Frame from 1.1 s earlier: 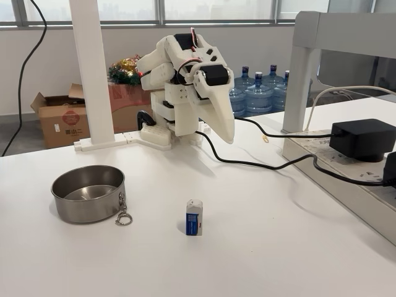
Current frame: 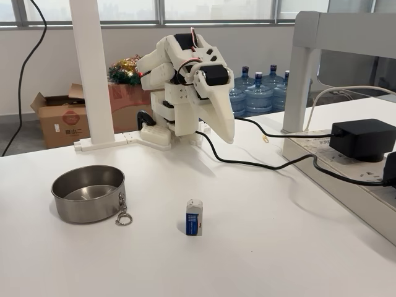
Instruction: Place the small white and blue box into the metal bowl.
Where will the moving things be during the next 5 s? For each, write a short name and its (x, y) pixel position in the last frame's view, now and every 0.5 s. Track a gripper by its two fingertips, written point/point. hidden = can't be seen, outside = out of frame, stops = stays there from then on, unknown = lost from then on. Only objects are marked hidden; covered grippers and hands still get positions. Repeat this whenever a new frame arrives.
gripper: (233, 144)/(233, 143) (233, 144)/(233, 143) (233, 144)/(233, 143) (233, 144)/(233, 143) (231, 134)/(231, 133) (203, 132)/(203, 132) (203, 151)/(201, 151) (205, 160)/(175, 163) (204, 189)/(175, 191) (207, 202)/(177, 205) (209, 214)/(171, 218)

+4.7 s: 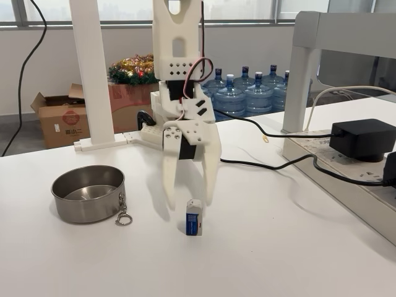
small white and blue box: (194, 218) (194, 218) (194, 218) (198, 217) (196, 210) (172, 201) (140, 201) (108, 201) (95, 200) stops
gripper: (208, 206)/(177, 210) (210, 216)/(171, 220) (212, 229)/(173, 233) (213, 233)/(186, 236) (210, 232)/(200, 233) (165, 193)/(156, 194) (87, 162)/(80, 161) (79, 157)/(66, 155) (132, 133)/(120, 129) (221, 101)/(221, 100) (249, 112)/(249, 111)

